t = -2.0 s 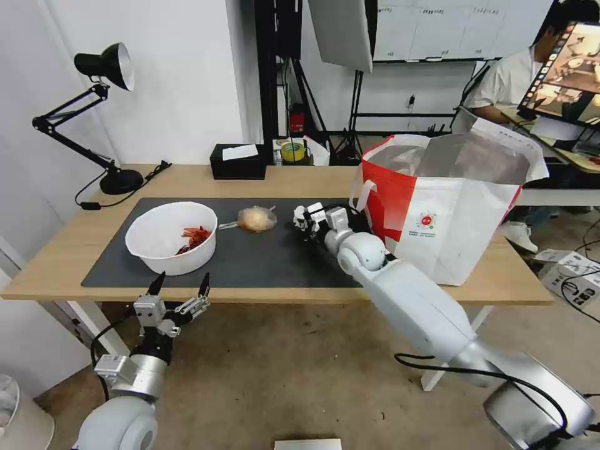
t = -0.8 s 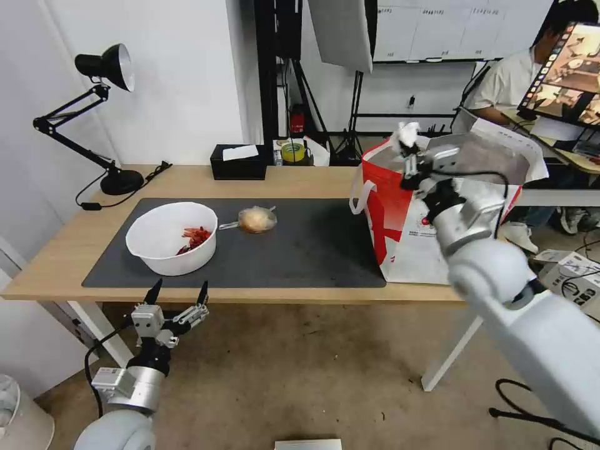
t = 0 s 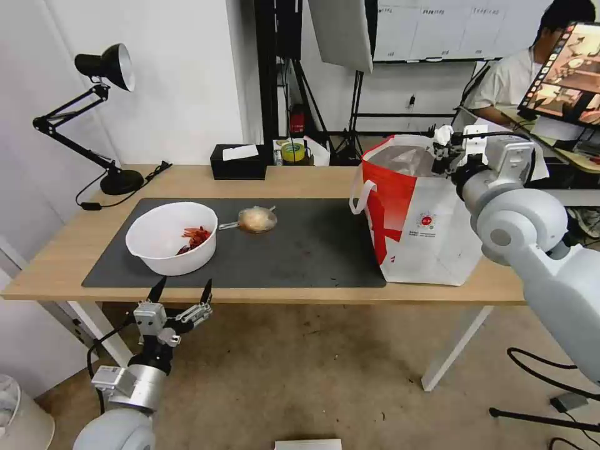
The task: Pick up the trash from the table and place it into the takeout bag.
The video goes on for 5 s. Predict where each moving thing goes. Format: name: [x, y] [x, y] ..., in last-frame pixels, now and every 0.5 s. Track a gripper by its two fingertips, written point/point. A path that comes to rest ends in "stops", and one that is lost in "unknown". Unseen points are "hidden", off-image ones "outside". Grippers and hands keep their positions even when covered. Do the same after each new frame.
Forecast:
robot's left gripper: [166, 279]/[210, 280] [165, 277]/[210, 279] [165, 276]/[210, 278] [164, 277]/[208, 278] [161, 281]/[206, 281] [164, 287]/[209, 288] [165, 292]/[209, 292] [164, 292]/[209, 293] [156, 290]/[202, 290] stops
robot's right gripper: [437, 145]/[437, 145] [445, 147]/[428, 148] [457, 143]/[413, 147] [409, 135]/[366, 144] [390, 188]/[349, 207] [397, 264]/[357, 278] [401, 279]/[361, 291] [381, 261]/[343, 276] [340, 226]/[305, 241] [302, 199]/[271, 212] [277, 194]/[248, 205]

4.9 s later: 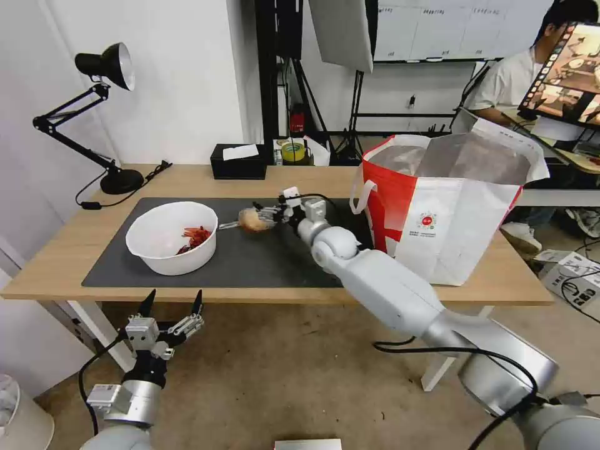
bun in clear plastic wrap: [255, 219] [255, 219] [253, 219] [251, 219] [254, 216] [270, 196] [310, 172] [362, 153] [413, 134] [418, 157] hidden
robot's right gripper: [282, 193]/[252, 204] [268, 200]/[240, 210] [265, 211]/[237, 222] [266, 213]/[240, 224] [261, 217]/[250, 221] [277, 201]/[274, 202] [328, 133]/[325, 134] [415, 122]/[411, 122] [429, 131]/[421, 132] [453, 137]/[417, 140] [464, 138]/[413, 142]

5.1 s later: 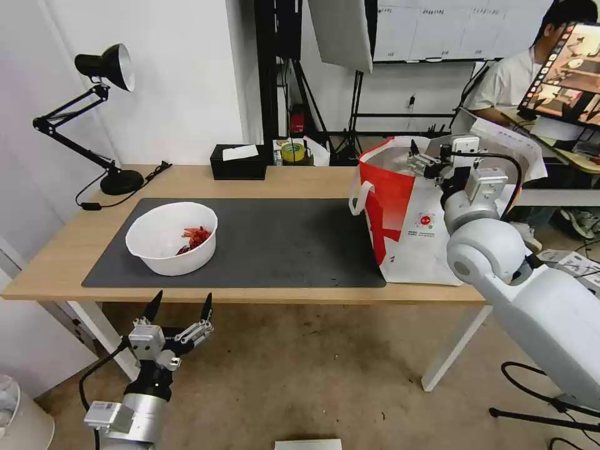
robot's left gripper: [162, 293]/[210, 294] [159, 291]/[208, 292] [161, 291]/[210, 293] [170, 289]/[218, 293] [172, 287]/[219, 291] [173, 287]/[219, 291] [151, 249]/[198, 254] [122, 213]/[168, 219] [105, 226]/[148, 224] [101, 243]/[141, 232] [110, 252]/[148, 239]
robot's right gripper: [466, 138]/[414, 142] [430, 148]/[382, 156] [413, 201]/[369, 215] [427, 267]/[381, 278] [423, 293]/[379, 302] stops

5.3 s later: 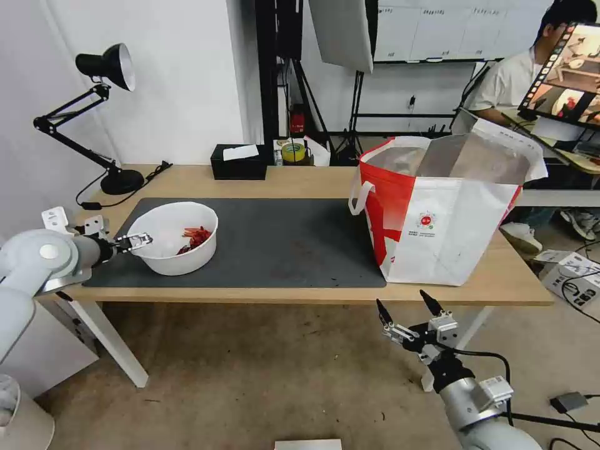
white bowl with crayfish shells: [172, 238] [173, 238] [173, 238] [175, 238] [194, 222] [248, 171] [323, 124] [374, 112] [401, 118] [427, 124] [425, 150]
robot's left gripper: [115, 252]/[152, 238] [119, 254]/[156, 241] [123, 253]/[147, 245] [137, 245]/[141, 244] [153, 223]/[154, 223] [204, 163]/[204, 163] [279, 114]/[279, 114] [330, 102]/[330, 102] [376, 92]/[377, 92] [387, 101]/[387, 101] [387, 135]/[387, 135]

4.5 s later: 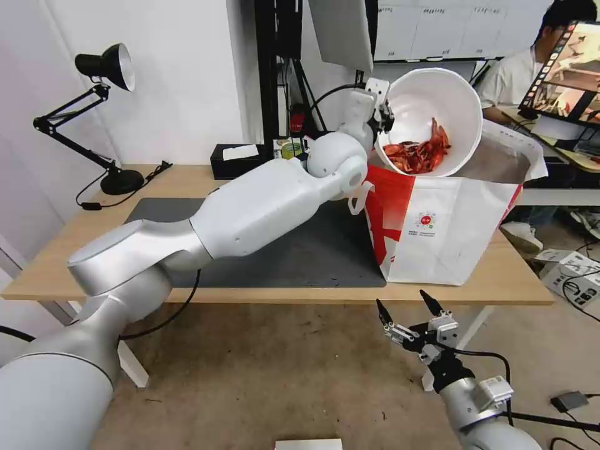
white bowl with crayfish shells: [427, 124] [425, 150] [423, 175] hidden hidden hidden hidden hidden hidden hidden hidden
robot's left gripper: [387, 101]/[387, 101] [387, 135]/[387, 135] [386, 160]/[386, 160] [382, 169]/[390, 172] [372, 157]/[401, 164] [341, 120]/[384, 124] [265, 136]/[305, 145] [189, 189]/[229, 198] [139, 246]/[183, 248] [122, 288]/[168, 287] [120, 304]/[166, 301]

